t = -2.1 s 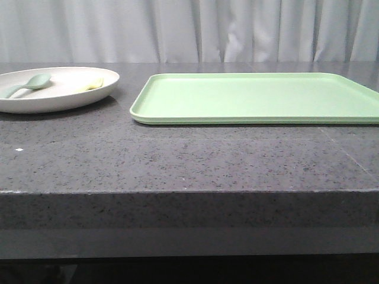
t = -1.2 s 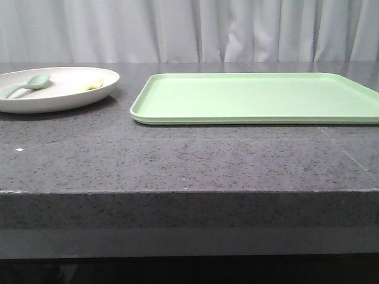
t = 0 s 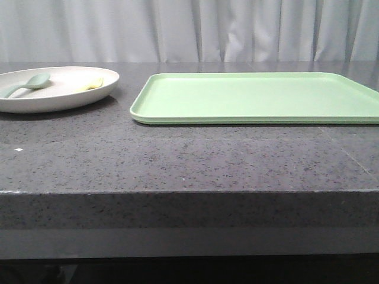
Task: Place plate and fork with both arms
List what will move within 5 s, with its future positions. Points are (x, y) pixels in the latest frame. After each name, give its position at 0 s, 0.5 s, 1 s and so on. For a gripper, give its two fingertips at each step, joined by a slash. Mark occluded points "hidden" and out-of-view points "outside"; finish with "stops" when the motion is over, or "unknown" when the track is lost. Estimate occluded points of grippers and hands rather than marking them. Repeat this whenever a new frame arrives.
cream round plate: (49, 89) (49, 89) (49, 89) (49, 89) (49, 89) (49, 89) (49, 89) (49, 89) (51, 88) (57, 86) (61, 78)
pale green spoon: (25, 86) (25, 86) (25, 86) (25, 86) (25, 86) (25, 86) (25, 86) (25, 86) (27, 84) (31, 81) (34, 72)
yellow fork: (89, 86) (89, 86) (89, 86) (89, 86) (89, 86) (89, 86) (89, 86) (89, 86) (90, 87) (93, 87) (97, 80)
robot's left gripper: outside outside outside outside outside outside outside outside outside outside (1, 70)/(2, 69)

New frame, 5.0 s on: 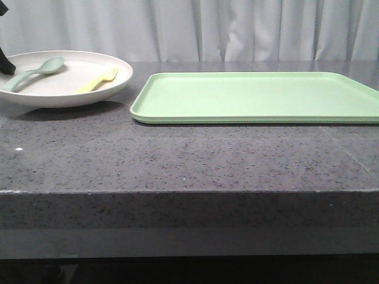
cream round plate: (60, 79) (81, 51) (174, 51) (221, 63) (240, 83) (245, 88) stops
pale green spoon: (34, 73) (56, 49) (145, 51) (190, 62) (206, 78) (210, 82) stops
yellow fork: (97, 81) (125, 45) (212, 46) (255, 60) (268, 83) (272, 88) stops
robot's left gripper: (1, 70)/(2, 70) (27, 56)/(28, 55) (115, 56)/(116, 55) (170, 75)/(171, 74) (175, 84)/(177, 83) (166, 83)/(186, 74) (118, 6)/outside outside outside outside outside
robot's right gripper: outside outside outside outside outside outside outside outside outside (307, 11)/(330, 14) (276, 41)/(296, 43)

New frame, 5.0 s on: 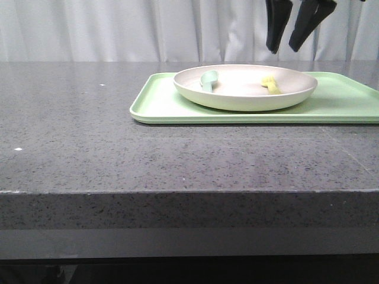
yellow fork: (272, 88) (272, 88) (272, 88) (272, 88) (272, 88) (272, 88) (271, 88) (275, 80) (320, 15) (352, 57) (354, 79)
robot's right gripper: (277, 41)/(297, 42) (265, 56)/(283, 58) (266, 76)/(284, 77) (265, 82)/(283, 83) (266, 83)/(283, 84) (266, 84)/(281, 85) (268, 84)/(277, 85) (266, 74)/(275, 75) outside (349, 50)/(360, 50) (340, 87)/(350, 88)

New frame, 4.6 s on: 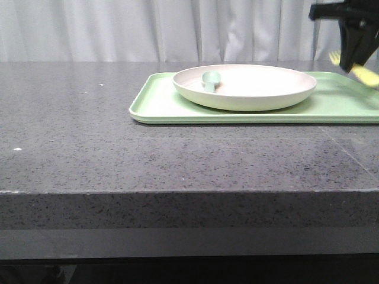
yellow fork: (356, 69) (353, 82) (350, 94) stops
robot's right gripper: (348, 62)/(359, 62) (340, 87)/(350, 88) (335, 67)/(359, 68) outside outside outside outside outside stops

